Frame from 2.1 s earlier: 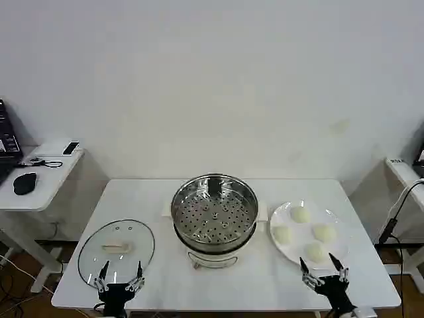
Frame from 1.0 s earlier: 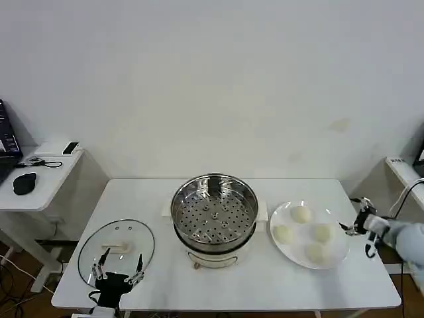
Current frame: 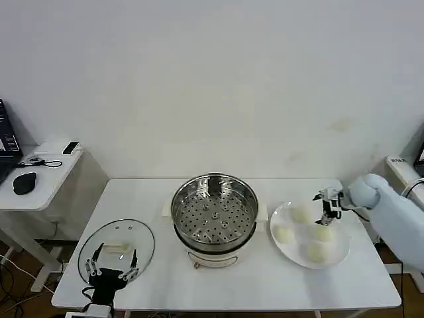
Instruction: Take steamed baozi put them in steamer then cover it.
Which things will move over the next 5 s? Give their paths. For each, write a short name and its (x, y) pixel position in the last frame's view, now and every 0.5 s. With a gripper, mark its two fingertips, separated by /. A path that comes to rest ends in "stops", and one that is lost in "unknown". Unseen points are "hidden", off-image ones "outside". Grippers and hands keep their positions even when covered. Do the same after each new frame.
white baozi: (300, 214) (300, 214) (300, 214) (303, 201) (306, 189) (267, 167) (227, 180) (212, 189) stops
robot's left gripper: (108, 242)/(136, 247) (106, 243)/(134, 248) (106, 243)/(134, 248) (107, 243)/(135, 248) (105, 242)/(133, 248) (101, 243)/(129, 248) (94, 247)/(123, 251) (91, 248)/(120, 252) (90, 247)/(119, 251) (91, 246)/(120, 250) (89, 241)/(118, 245)
robot's right gripper: (311, 223)/(310, 204) (302, 223)/(301, 205) (301, 224)/(301, 210) (304, 221)/(303, 207) (305, 197)/(303, 181) (266, 178)/(261, 161) (229, 191)/(219, 177) (215, 201)/(202, 190) (216, 198)/(202, 190) (219, 197)/(201, 188) (238, 184)/(221, 169)

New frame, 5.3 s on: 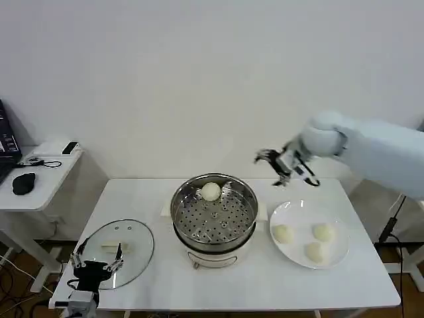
white baozi: (283, 234) (283, 234) (283, 234) (283, 234) (283, 234) (275, 213) (267, 191) (258, 170) (210, 189) (199, 207) (194, 211)
robot's left gripper: (93, 236)/(121, 240) (93, 230)/(121, 234) (89, 232)/(117, 236) (88, 233)/(116, 237) (89, 233)/(116, 237) (88, 231)/(116, 235) (91, 228)/(119, 233) (92, 226)/(119, 231) (82, 225)/(111, 230) (80, 225)/(109, 230) (78, 225)/(107, 230)
robot's right gripper: (272, 189)/(258, 171) (306, 230)/(295, 209) (304, 247)/(296, 226) (291, 245)/(284, 225) (287, 246)/(282, 231) (291, 240)/(286, 225) (300, 209)/(296, 194) (256, 181)/(253, 164) (211, 200)/(209, 183) (200, 219)/(198, 202) (193, 224)/(191, 203)

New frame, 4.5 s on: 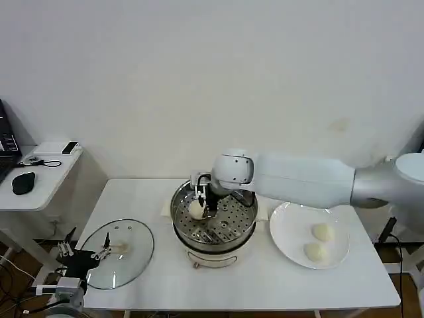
white baozi: (316, 252) (316, 252) (316, 252) (316, 252) (316, 252) (316, 252) (316, 252) (318, 252) (320, 245) (314, 223) (283, 193)
robot's left gripper: (80, 225)/(108, 229) (78, 225)/(107, 229) (80, 225)/(109, 230) (83, 225)/(111, 230) (89, 224)/(116, 230) (89, 228)/(116, 234) (85, 230)/(113, 236) (86, 231)/(114, 237) (88, 232)/(116, 238) (86, 228)/(114, 233) (85, 226)/(113, 231)
robot's right gripper: (199, 220)/(198, 203) (193, 224)/(191, 202) (200, 220)/(198, 198) (245, 209)/(240, 186) (307, 226)/(302, 202) (332, 257)/(325, 233) (325, 264)/(317, 242) (321, 264)/(316, 247) (323, 262)/(318, 245) (319, 234)/(315, 217) (288, 196)/(284, 179)

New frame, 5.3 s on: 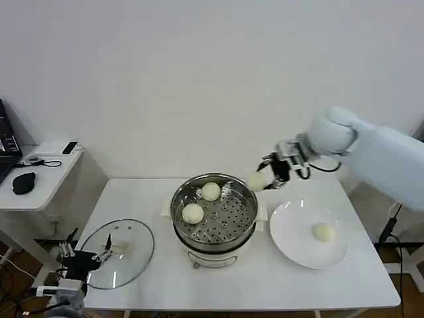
white baozi: (256, 181) (215, 205) (213, 223) stops
robot's left gripper: (81, 226)/(110, 231) (73, 227)/(103, 231) (69, 228)/(100, 231) (71, 227)/(102, 231) (75, 224)/(105, 229) (84, 220)/(112, 226) (93, 220)/(120, 226) (91, 221)/(118, 227) (88, 222)/(115, 228) stops
robot's right gripper: (259, 192)/(252, 175) (222, 215)/(211, 200) (219, 232)/(203, 218) (228, 234)/(208, 219) (235, 217)/(218, 200) (280, 196)/(271, 174) (335, 220)/(331, 197) (341, 237)/(337, 216) (328, 240)/(326, 220) (321, 241)/(320, 224) (324, 242)/(323, 227)

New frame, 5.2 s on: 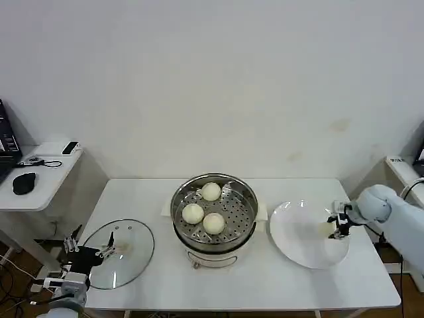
white baozi: (327, 229) (329, 206) (282, 178) (238, 181) (229, 195) (230, 202) stops
robot's left gripper: (86, 223)/(113, 229) (89, 220)/(117, 226) (89, 220)/(117, 226) (86, 221)/(113, 226) (84, 221)/(112, 226) (84, 222)/(112, 227) (84, 223)/(112, 228) (85, 222)/(112, 228) (86, 222)/(114, 227) (90, 224)/(114, 234) (103, 234)/(115, 248)
robot's right gripper: (326, 239)/(325, 225) (329, 217)/(328, 203) (281, 189)/(281, 173) (232, 189)/(233, 174) (225, 205)/(226, 190) (227, 213)/(228, 198) (226, 211)/(228, 189) (223, 186)/(229, 164) (229, 166)/(248, 146) (301, 171)/(329, 164) (342, 196)/(373, 196)

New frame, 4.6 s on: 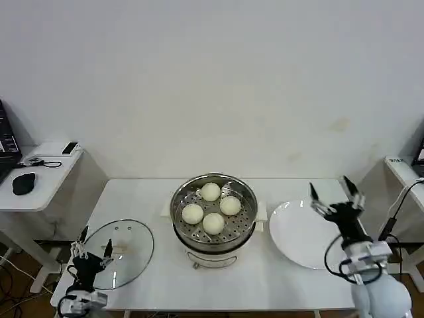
round glass lid: (117, 254) (117, 254) (115, 252) (113, 250) (112, 247) (113, 242) (107, 234) (102, 225) (117, 212) (154, 203) (182, 201)
robot's left gripper: (93, 226)/(114, 237) (105, 235)/(115, 249) (110, 231)/(116, 246) (110, 226)/(116, 240) (115, 229)/(115, 229) (116, 226)/(116, 226) (114, 218)/(114, 218) (103, 205)/(103, 205) (111, 190)/(111, 190) (153, 182)/(153, 182) (188, 178)/(188, 178)
robot's right gripper: (313, 178)/(342, 173) (345, 200)/(377, 200) (356, 213)/(388, 215) (355, 217)/(388, 220) (355, 221)/(387, 224) (351, 219)/(382, 222) (344, 219)/(376, 221) (333, 220)/(363, 220) (318, 223)/(347, 222) (307, 229)/(335, 227) (297, 229)/(324, 226)

